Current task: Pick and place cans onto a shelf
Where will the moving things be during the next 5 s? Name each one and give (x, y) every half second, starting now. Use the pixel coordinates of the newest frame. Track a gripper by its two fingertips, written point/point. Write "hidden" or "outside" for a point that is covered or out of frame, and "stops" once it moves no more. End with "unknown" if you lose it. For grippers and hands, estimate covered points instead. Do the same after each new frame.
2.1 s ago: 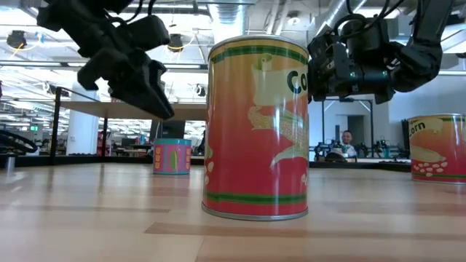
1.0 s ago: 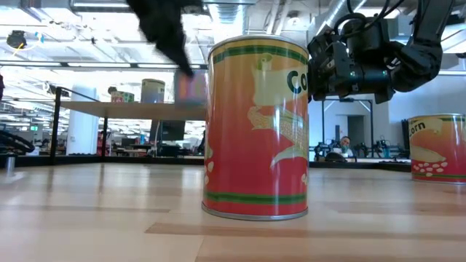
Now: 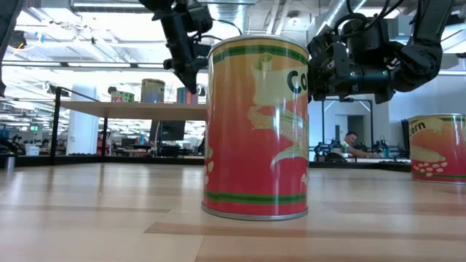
red and yellow corn can: (441, 148) (441, 148) (441, 148) (441, 148) (441, 148) (441, 148) (441, 148) (441, 148) (441, 148) (440, 148) (431, 149)
robot's left gripper: (193, 93)/(193, 93) (189, 97)/(190, 97) (190, 97)/(191, 97) (189, 96)/(192, 97) (203, 62)/(206, 61) (215, 25)/(215, 25) (180, 41)/(180, 41) (162, 65)/(162, 65) (159, 59)/(159, 59) stops
robot's right gripper: (268, 82)/(268, 82) (268, 82)/(268, 82) (268, 82)/(268, 82) (268, 82)/(268, 82) (268, 81)/(268, 82) (267, 83)/(267, 83) (279, 80)/(279, 80) (328, 94)/(328, 95) (403, 84)/(401, 83) (440, 108)/(437, 103) (443, 128)/(439, 122)

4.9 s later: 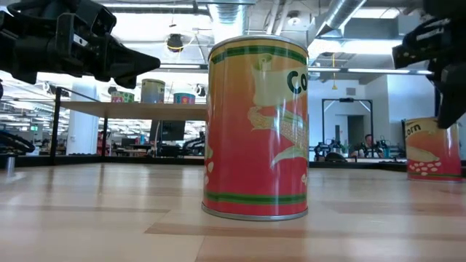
robot's right gripper: (446, 128)/(441, 121) (434, 127)/(432, 124) (346, 90)/(346, 90) (261, 96)/(261, 96) (227, 116)/(227, 115) (233, 91)/(231, 90) (230, 123)/(227, 120) (229, 118)/(227, 115) (231, 121)/(229, 114) (230, 122)/(229, 120) (229, 122)/(229, 120)

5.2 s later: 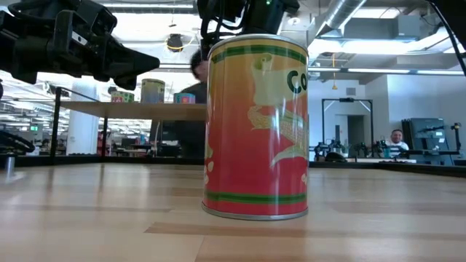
red and yellow corn can: hidden hidden (216, 90) (208, 61) (218, 82) hidden hidden hidden (218, 95) stops
robot's right gripper: (229, 123)/(228, 119) (229, 123)/(228, 122) (212, 44)/(212, 44) (213, 38)/(213, 38) (220, 68)/(220, 68) (220, 72)/(221, 71) (221, 73)/(223, 72) (218, 72)/(218, 72) (214, 89)/(214, 89) (216, 76)/(216, 76) (182, 43)/(182, 43)

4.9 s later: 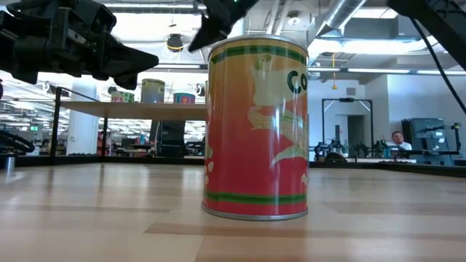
robot's left gripper: (157, 60)/(157, 60) (157, 60)/(157, 60) (157, 62)/(157, 62) (162, 74)/(162, 74) (157, 80)/(157, 80) (38, 44)/(37, 44) outside outside outside outside (141, 48)/(141, 48)
robot's right gripper: (189, 49)/(189, 49) (157, 31)/(157, 31) (179, 31)/(179, 31) (256, 63)/(256, 63) (289, 97)/(289, 97) (293, 103)/(293, 103) stops

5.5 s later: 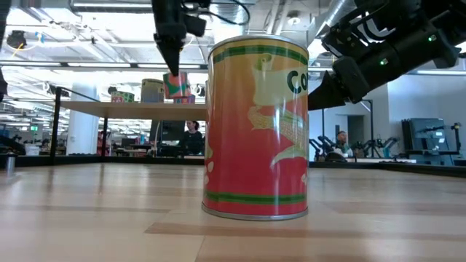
red and green tomato can: (177, 85) (175, 94) (181, 96) stops
robot's left gripper: (175, 75)/(175, 75) (175, 85)/(175, 85) (180, 85)/(180, 85) (183, 84)/(184, 84) (190, 52)/(190, 52) (177, 41)/(177, 41) (171, 47)/(171, 47) (171, 47)/(171, 47) (170, 49)/(170, 49) (169, 52)/(169, 52) (167, 57)/(167, 57)
robot's right gripper: (295, 108)/(295, 108) (295, 108)/(295, 108) (295, 108)/(295, 108) (295, 108)/(295, 108) (299, 109)/(299, 109) (302, 116)/(305, 111) (298, 132)/(299, 126) (295, 135)/(295, 134) (282, 106)/(282, 106) (200, 99)/(200, 99) (173, 110)/(173, 109)

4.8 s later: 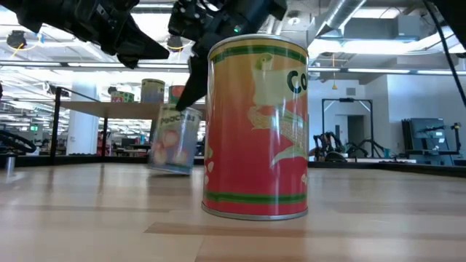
peaches can: (175, 140) (174, 143) (174, 143) (175, 143) (178, 143) (165, 125) (142, 73) (138, 77) (140, 83) (141, 87) (143, 90)
robot's left gripper: (168, 55)/(168, 55) (165, 54)/(165, 54) (163, 72)/(163, 72) (172, 97)/(169, 96) (180, 119)/(177, 121) (169, 105)/(169, 105) (149, 39)/(149, 39) (151, 60)/(151, 60) (157, 71)/(157, 71) (154, 71)/(155, 71) (154, 64)/(156, 65)
robot's right gripper: (178, 109)/(178, 109) (181, 79)/(182, 79) (231, 77)/(231, 77) (260, 74)/(260, 74) stops

